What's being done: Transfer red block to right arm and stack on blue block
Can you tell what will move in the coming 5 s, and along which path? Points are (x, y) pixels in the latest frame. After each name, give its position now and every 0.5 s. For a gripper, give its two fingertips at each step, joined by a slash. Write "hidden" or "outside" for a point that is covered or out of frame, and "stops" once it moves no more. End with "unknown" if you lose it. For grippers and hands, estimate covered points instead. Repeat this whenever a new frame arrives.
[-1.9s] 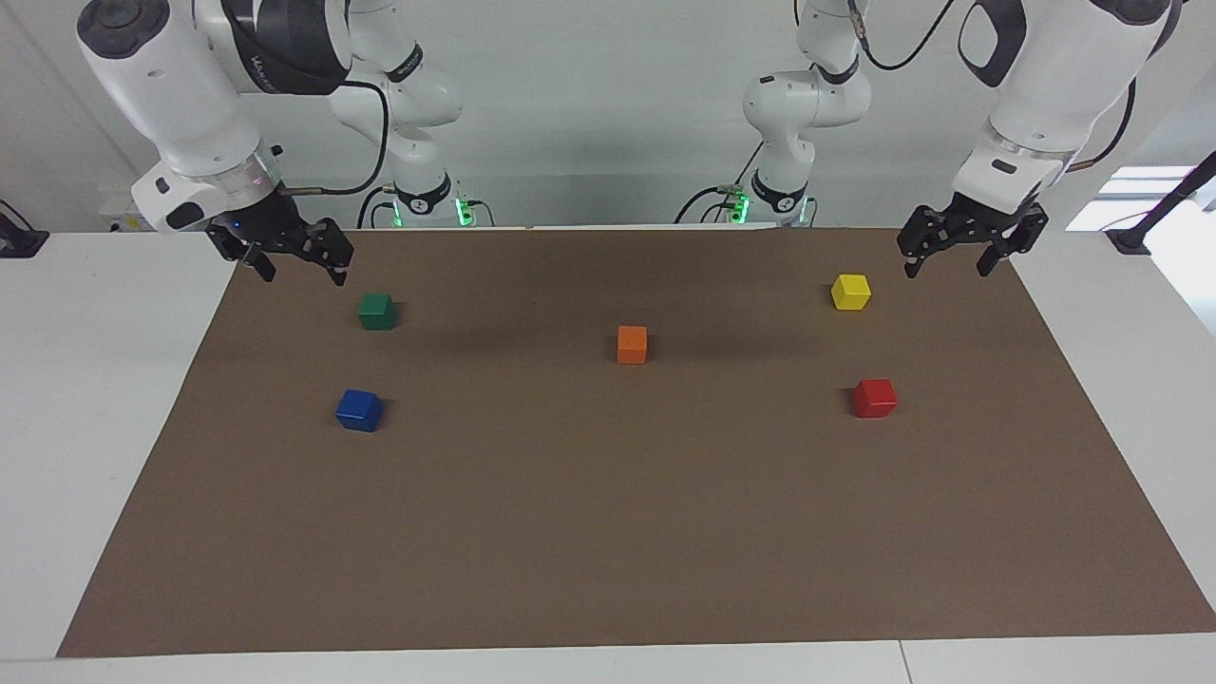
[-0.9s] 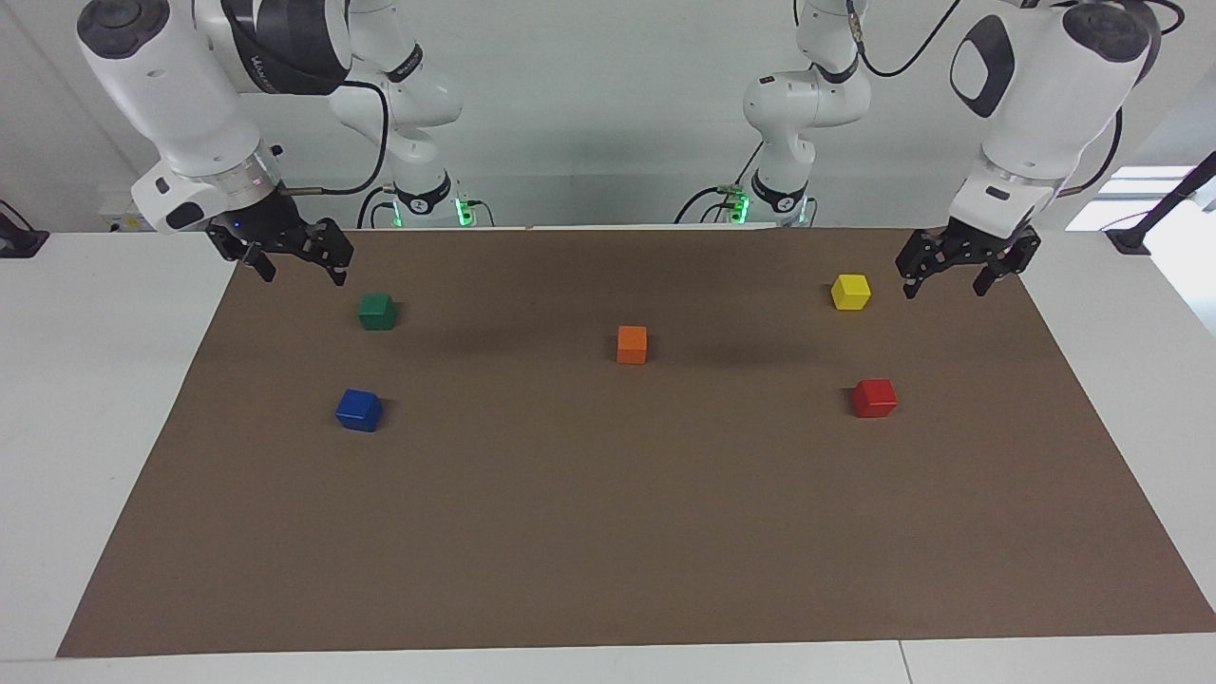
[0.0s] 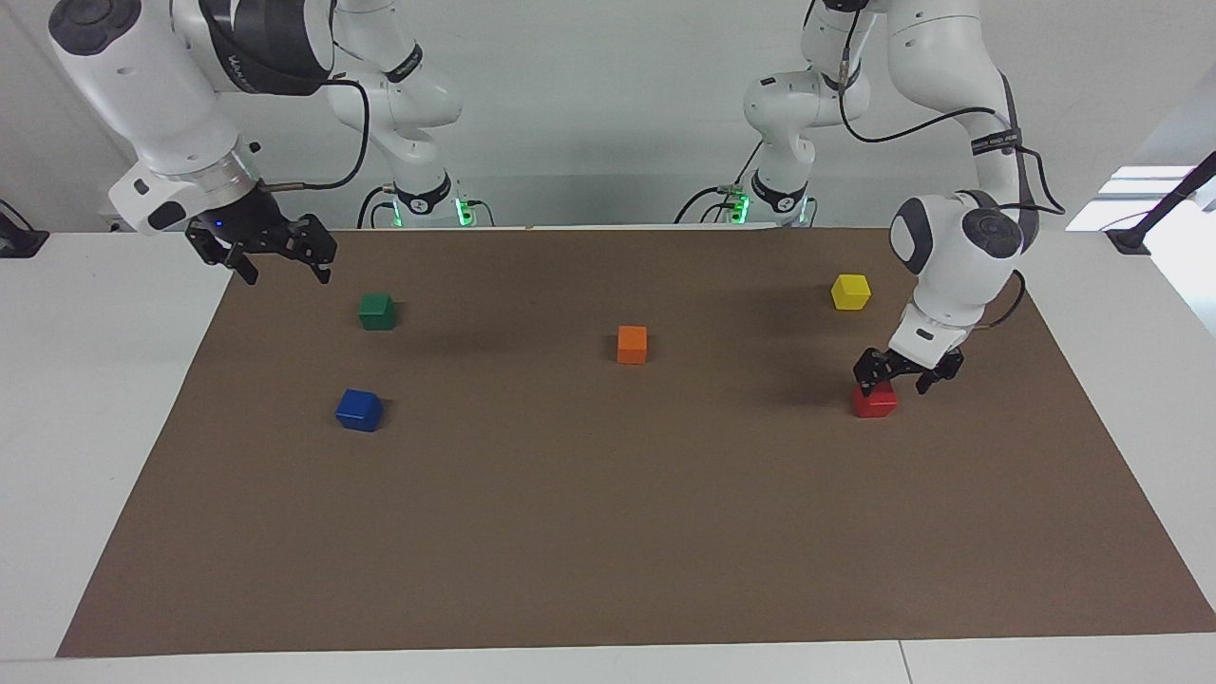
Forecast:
red block: (874, 397) (874, 397) (872, 399) (865, 359) (776, 281) (659, 242) (590, 240) (581, 263) (581, 276) stops
robot's left gripper: (868, 394)/(920, 391) (856, 396)/(907, 393) (851, 404)/(884, 401) (849, 378)/(867, 363) (760, 278)/(761, 254) (643, 267)/(638, 238) (574, 259)/(563, 231) (576, 289)/(563, 261) (581, 304)/(565, 277) (570, 297)/(555, 270) (569, 298)/(553, 271)
robot's right gripper: (257, 278)/(324, 278) (312, 296)/(358, 271) (408, 318)/(421, 283) (485, 335)/(476, 303) (532, 321)/(509, 289) (550, 309)/(514, 278) (590, 301)/(554, 273) (591, 303)/(554, 274) stops

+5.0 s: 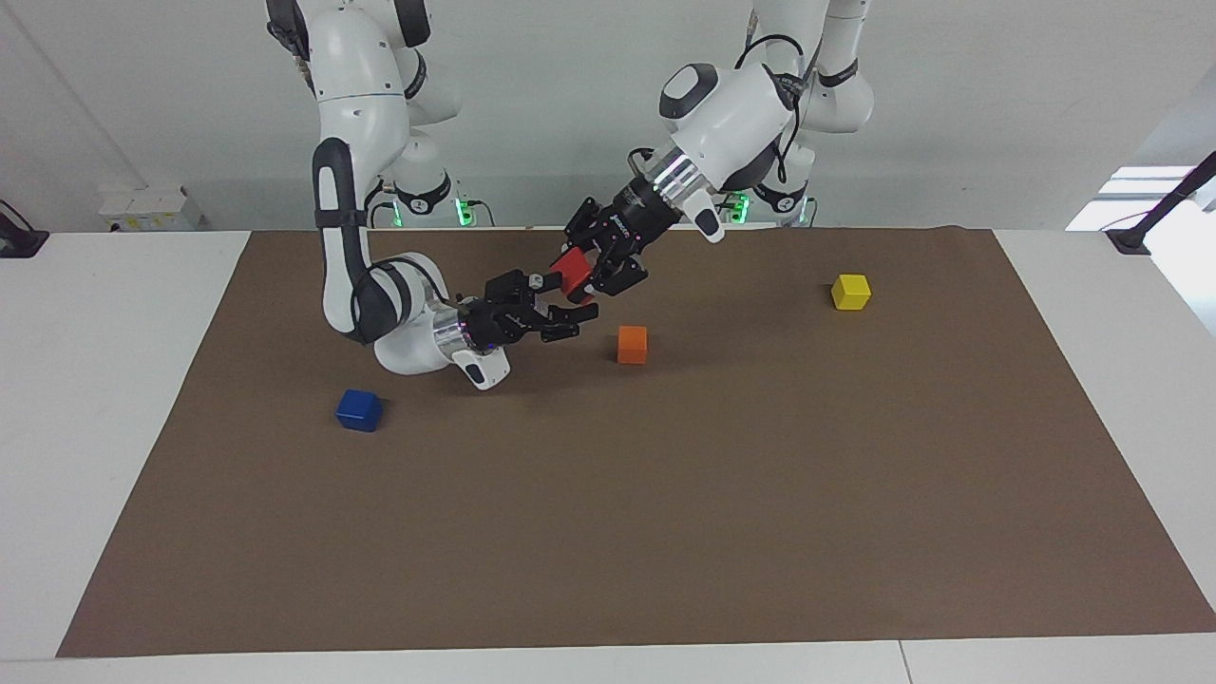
red block: (574, 274) (573, 279) (572, 281) (575, 290) (579, 293) (534, 287) (416, 294) (304, 332) (290, 398) (331, 416) (348, 409)
robot's left gripper: (570, 299)/(554, 273) (573, 307)/(556, 280) (570, 307)/(553, 281) (583, 313)/(555, 270) (663, 317)/(627, 273) (835, 365)/(782, 328) (860, 392)/(839, 359) (900, 398)/(924, 366) (907, 365)/(961, 347) (864, 339)/(918, 325) (874, 303)/(932, 294)
robot's right gripper: (596, 308)/(563, 279) (597, 306)/(572, 284) (596, 307)/(577, 289) (597, 316)/(578, 297) (597, 318)/(580, 299) (542, 314)/(539, 294) (412, 322)/(425, 305) (290, 354)/(322, 343) (264, 420)/(305, 412) (312, 434)/(349, 430) (329, 425)/(365, 422)

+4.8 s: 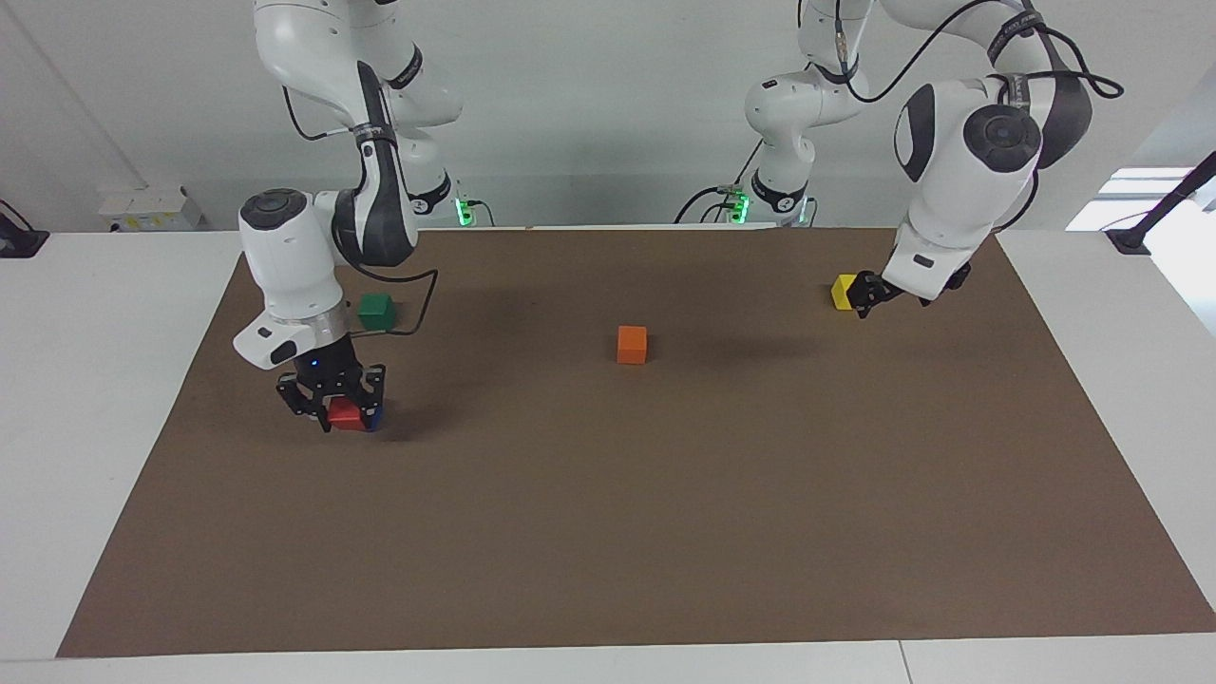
robot's left gripper: (863, 316)/(921, 304) (880, 313)/(939, 308) (870, 307)/(928, 304) (864, 303)/(922, 300) (860, 303)/(920, 300) (858, 281)/(920, 280) (865, 277)/(927, 275) stops

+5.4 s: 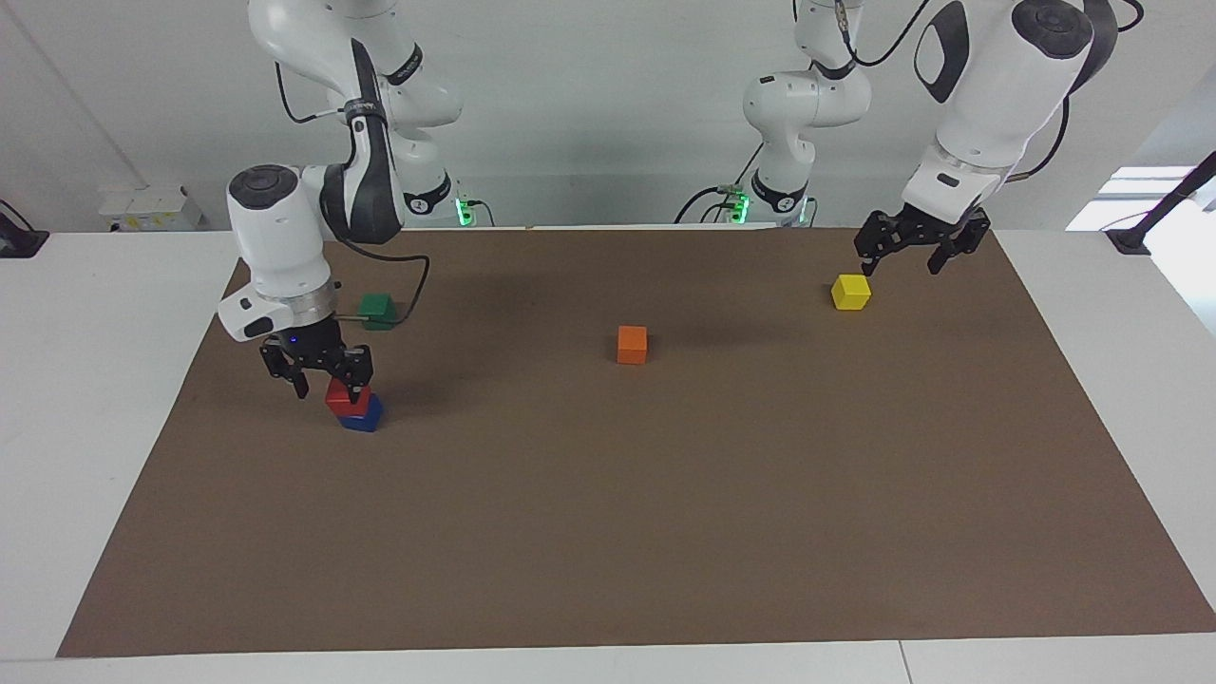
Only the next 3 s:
robot's right gripper: (305, 395)/(353, 400) (294, 347)/(355, 354) (305, 284)/(366, 284) (274, 257)/(339, 257) (268, 268)/(333, 268) (260, 269)/(324, 271) (248, 269)/(314, 272)

